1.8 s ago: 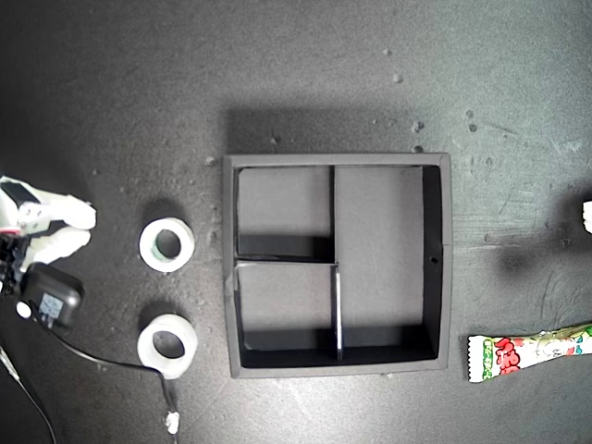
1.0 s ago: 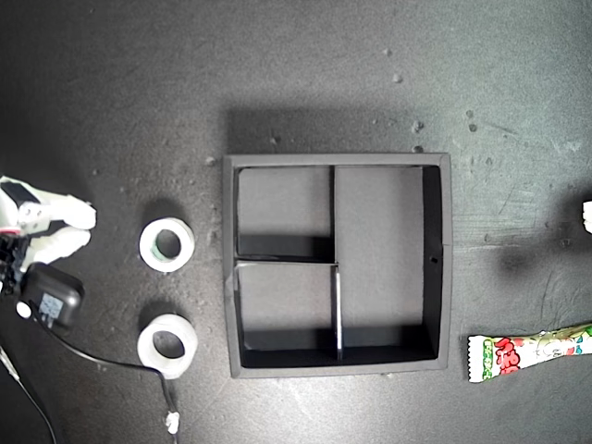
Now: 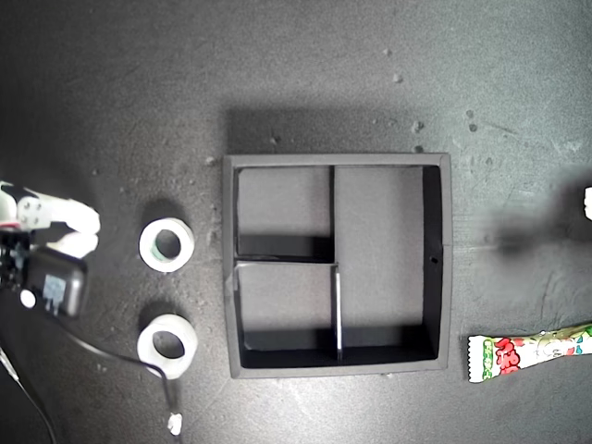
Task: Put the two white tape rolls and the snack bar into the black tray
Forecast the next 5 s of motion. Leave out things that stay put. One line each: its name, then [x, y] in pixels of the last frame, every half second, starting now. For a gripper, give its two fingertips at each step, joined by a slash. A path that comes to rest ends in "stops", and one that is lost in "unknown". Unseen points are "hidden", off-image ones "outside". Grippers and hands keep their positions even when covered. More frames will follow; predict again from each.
small white tape roll: [166, 244] [166, 244] [168, 244] [176, 245] [184, 246] [201, 257] [250, 309] [287, 347] hidden hidden [266, 328]
left gripper: [98, 224]/[96, 241] [138, 243]/[118, 250] [171, 258]/[138, 257] [178, 255]/[149, 254] [186, 253]/[160, 252] [201, 261]/[179, 261] [249, 310]/[228, 316] [284, 346]/[265, 357] [299, 326]/[266, 340] [317, 310]/[266, 324] [213, 278]/[167, 294]
right gripper: [586, 193]/[586, 210] [567, 194]/[564, 212] [552, 194]/[548, 213] [552, 192]/[549, 212] [553, 191]/[550, 211] [554, 190]/[551, 211] [556, 191]/[551, 211] [557, 191]/[553, 210] outside outside [538, 321]/[538, 345]

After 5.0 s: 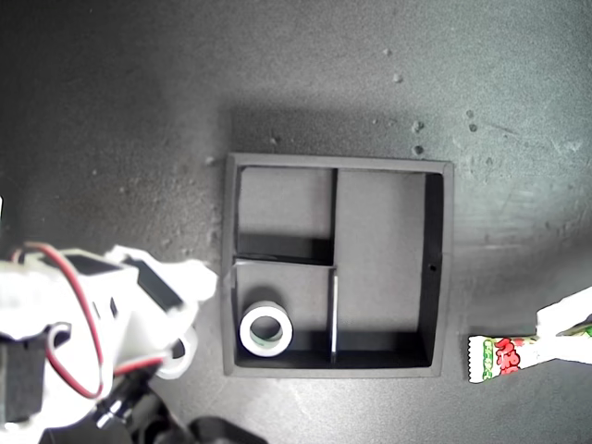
large white tape roll: [167, 346] [167, 346] [167, 346] [167, 346] [169, 344] [189, 351] [163, 339] [198, 310] [234, 281] [264, 253] [274, 229]
left gripper: [213, 278]/[167, 294] [170, 272]/[128, 290] [160, 320]/[130, 345] [162, 351]/[134, 382] [169, 338]/[142, 369] [184, 345]/[165, 364] [165, 334]/[140, 331] [201, 303]/[177, 303] [238, 272]/[214, 276] [270, 244]/[246, 251] [284, 226]/[260, 237]
right gripper: [538, 321]/[538, 345] [542, 290]/[540, 313] [519, 346]/[527, 352] [517, 396]/[528, 401] [531, 391]/[541, 410] [533, 325]/[546, 370] [546, 348]/[545, 361] [549, 346]/[549, 361] [553, 344]/[553, 361] [557, 341]/[558, 358] [563, 329]/[562, 347]

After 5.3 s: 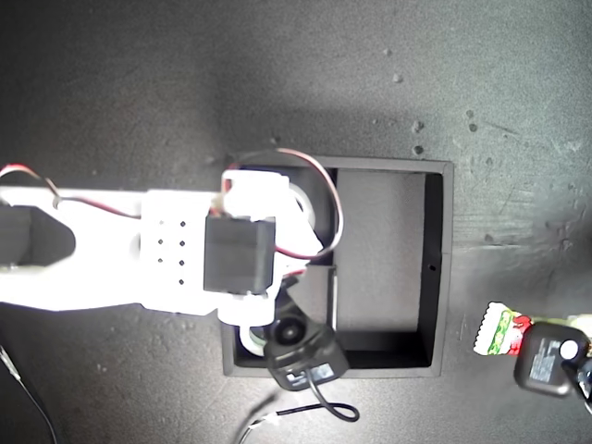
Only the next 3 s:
large white tape roll: [279, 215] [284, 221] [288, 228] stops
colorful wrapped snack bar: [558, 337] [534, 299] [468, 259] [406, 249] [395, 251] stops
left gripper: [292, 215]/[268, 228] [295, 201]/[261, 222] [210, 225]/[186, 250] [116, 257]/[109, 280] [106, 256]/[100, 275] [101, 253]/[96, 271] [92, 252]/[87, 268]
right gripper: [567, 322]/[564, 340] [519, 292]/[529, 306] [444, 263]/[461, 274] [401, 243]/[424, 256] [479, 234]/[496, 250] [568, 237]/[569, 253] [561, 228]/[563, 244]

